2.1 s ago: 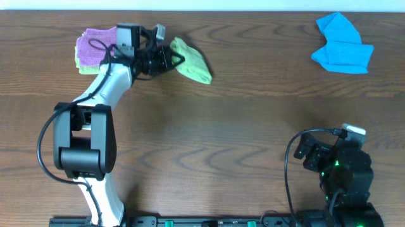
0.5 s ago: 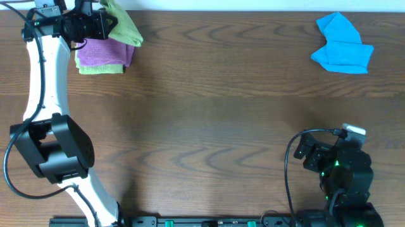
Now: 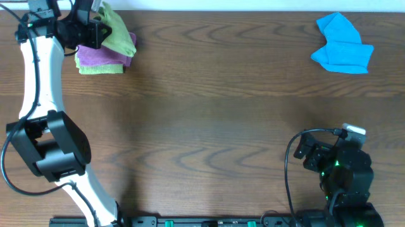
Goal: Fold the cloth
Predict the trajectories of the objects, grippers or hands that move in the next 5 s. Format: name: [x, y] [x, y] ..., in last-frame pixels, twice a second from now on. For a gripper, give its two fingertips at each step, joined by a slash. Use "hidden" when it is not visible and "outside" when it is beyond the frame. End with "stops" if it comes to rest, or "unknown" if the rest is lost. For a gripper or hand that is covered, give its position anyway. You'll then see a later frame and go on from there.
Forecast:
folded green cloth: [116, 33] [114, 36] [111, 40] [105, 47] [109, 82] [112, 98] stops
robot's left gripper: [110, 31]/[110, 31] [107, 35]/[108, 35] [96, 41]/[97, 42] [76, 40]/[96, 42] [59, 42]/[86, 37] [57, 45]/[84, 37] [57, 57]/[82, 44] [56, 78]/[79, 65] [73, 121]/[96, 107] [65, 130]/[81, 113] [69, 128]/[83, 112]

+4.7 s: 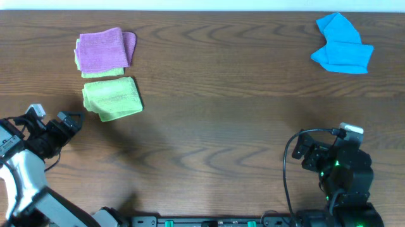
folded green cloth: [112, 98] [112, 98] [114, 98] [117, 98] [118, 98] [106, 85] [98, 71] [104, 53] [104, 38] [107, 31] [112, 38]
robot's left gripper: [68, 130]/[83, 113] [71, 125]/[83, 109] [82, 116]/[89, 101] [94, 105]/[99, 91] [102, 103]/[103, 102] [95, 86]/[95, 86] [91, 60]/[91, 59] [105, 50]/[106, 50] [91, 26]/[91, 26] [96, 20]/[96, 20] [102, 31]/[102, 30]

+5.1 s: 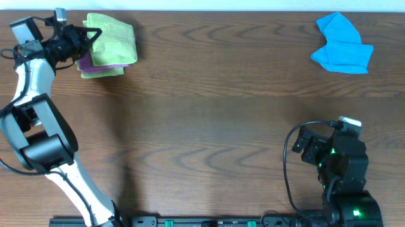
folded green cloth: [113, 40] [110, 43] [107, 45] stops
robot's left gripper: [100, 32]/[100, 31] [88, 43]/[88, 43] [79, 53]/[89, 37] [62, 66]/[72, 46] [34, 77]/[65, 68] [83, 136]/[118, 134] [105, 176]/[142, 175] [110, 179]/[146, 179] [112, 181]/[147, 181] [85, 166]/[126, 164] [79, 146]/[121, 148]
robot's right gripper: [301, 127]/[335, 137] [302, 124]/[336, 135] [302, 123]/[336, 134] [302, 123]/[336, 133] [313, 118]/[348, 130] [343, 120]/[383, 139] [344, 138]/[388, 153] stops

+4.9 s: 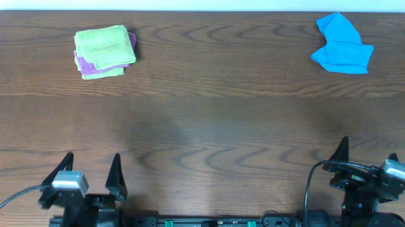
robot's left gripper: [75, 150]/[119, 152] [92, 139]/[130, 144] [99, 144]/[133, 147] [109, 148]/[140, 153] [104, 150]/[135, 152] stops
robot's right gripper: [344, 138]/[388, 153] [344, 138]/[388, 153] [344, 138]/[388, 153] [344, 138]/[388, 153] [344, 138]/[388, 153] [344, 138]/[388, 153] [344, 138]/[388, 153] [344, 138]/[388, 153] [342, 142]/[385, 158] [295, 143]/[330, 147] [282, 153]/[314, 154]

